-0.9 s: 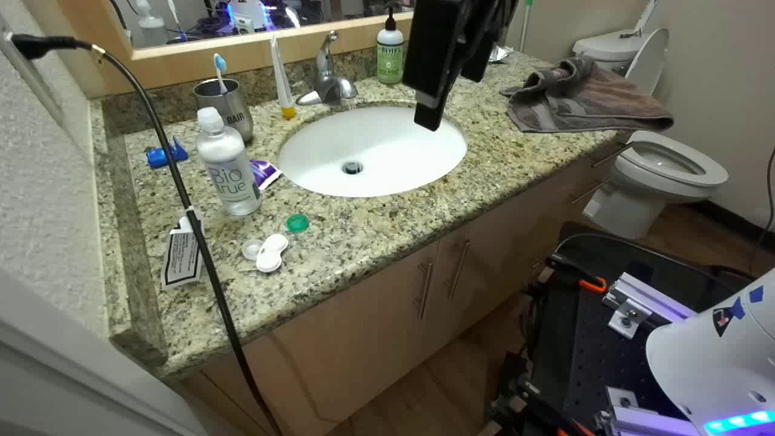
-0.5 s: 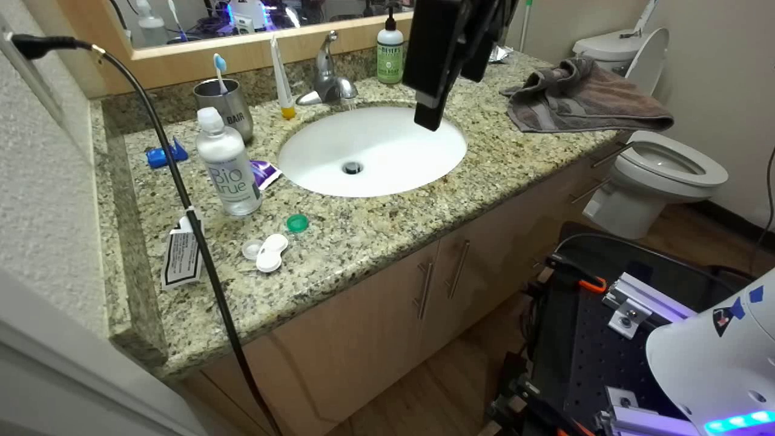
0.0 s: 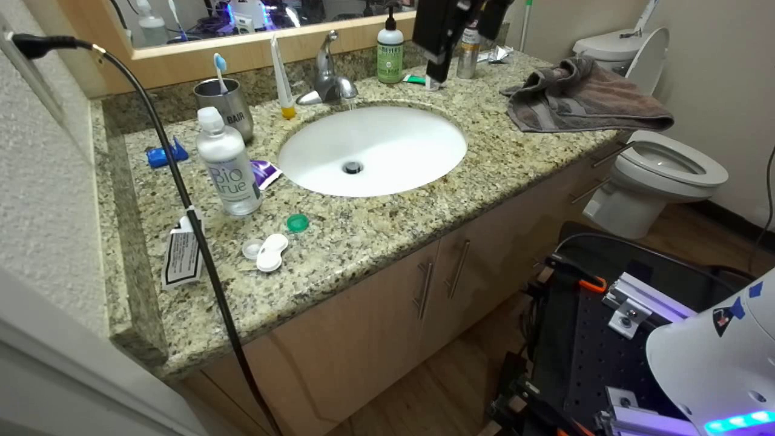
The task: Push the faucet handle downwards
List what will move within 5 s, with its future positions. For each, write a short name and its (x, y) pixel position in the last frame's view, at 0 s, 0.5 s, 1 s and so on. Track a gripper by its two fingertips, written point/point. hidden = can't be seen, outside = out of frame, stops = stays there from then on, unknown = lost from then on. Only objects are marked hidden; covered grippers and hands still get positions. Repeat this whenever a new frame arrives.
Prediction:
gripper: (482, 36)/(437, 75) outside/(434, 10) outside/(419, 10) outside/(379, 6) outside (391, 13)/(346, 8) (390, 15)/(352, 7) (379, 31)/(345, 22) (369, 40)/(338, 29) (358, 46)/(325, 34) (369, 40)/(335, 32)

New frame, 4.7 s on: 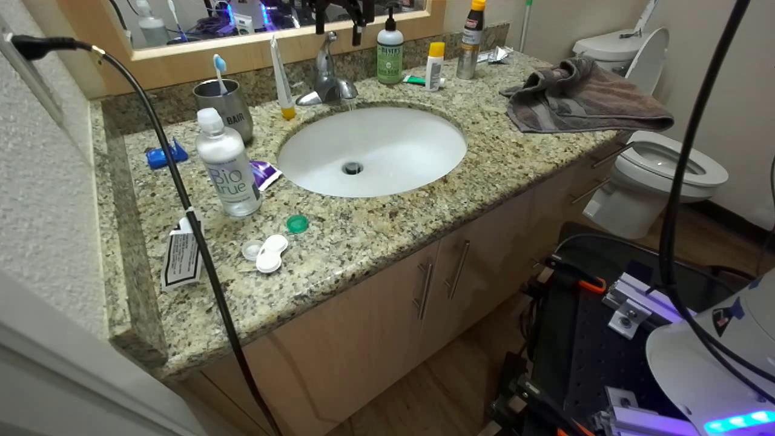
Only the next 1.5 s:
gripper: (356, 44)/(322, 33) (371, 39)/(337, 32) (365, 42)/(330, 35) (374, 55)/(341, 54)

